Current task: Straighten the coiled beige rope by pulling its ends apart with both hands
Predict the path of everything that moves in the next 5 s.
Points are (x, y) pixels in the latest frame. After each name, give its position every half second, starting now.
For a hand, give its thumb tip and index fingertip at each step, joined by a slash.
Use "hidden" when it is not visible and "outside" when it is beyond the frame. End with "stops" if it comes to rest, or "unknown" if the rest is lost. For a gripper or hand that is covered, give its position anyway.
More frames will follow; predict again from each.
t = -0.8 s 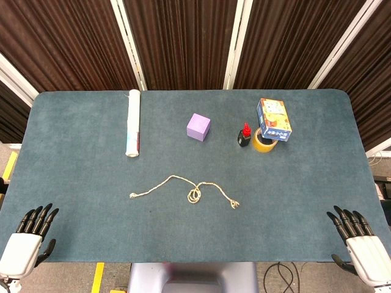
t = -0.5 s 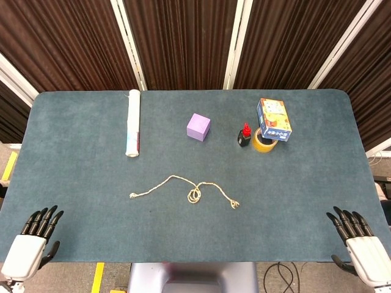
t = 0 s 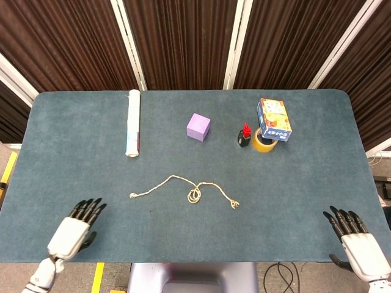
left hand: (95, 232)/(106, 204) (125, 214)/(133, 198) (133, 200)/(136, 190) (136, 199)/(139, 191) (136, 198)/(139, 192) (134, 198)/(136, 192) (132, 198)/(134, 192) (129, 198)/(131, 191) (127, 197)/(129, 190) stops
right hand: (330, 255)/(323, 212) (315, 239)/(306, 198) (310, 235)/(302, 195) (312, 234)/(303, 194) (313, 234)/(305, 194) (310, 232)/(301, 193) (293, 224)/(287, 194) (261, 212)/(257, 196) (238, 207)/(235, 196) (233, 205)/(231, 198) (233, 205)/(231, 198)

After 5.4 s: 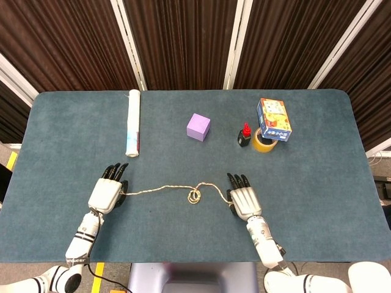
beige rope: (185, 192) (185, 192) (185, 192) (190, 193) (196, 193) (200, 187) (204, 186) (205, 187) (206, 189) (208, 191) (209, 192)
left hand: (124, 195)/(126, 189) (124, 195)/(126, 189) (122, 195)/(124, 188) (116, 194)/(118, 187) (103, 193)/(105, 187) (93, 193)/(95, 186) (91, 193)/(92, 186) (92, 193)/(94, 187) (94, 194)/(97, 183) (95, 194)/(101, 172) (82, 193)/(87, 165)
right hand: (232, 205)/(229, 198) (232, 205)/(230, 198) (236, 202)/(234, 195) (255, 193)/(253, 185) (283, 185)/(282, 177) (304, 184)/(303, 176) (314, 184)/(314, 178) (317, 186)/(317, 180) (316, 189)/(315, 180) (317, 193)/(314, 172) (325, 195)/(324, 166)

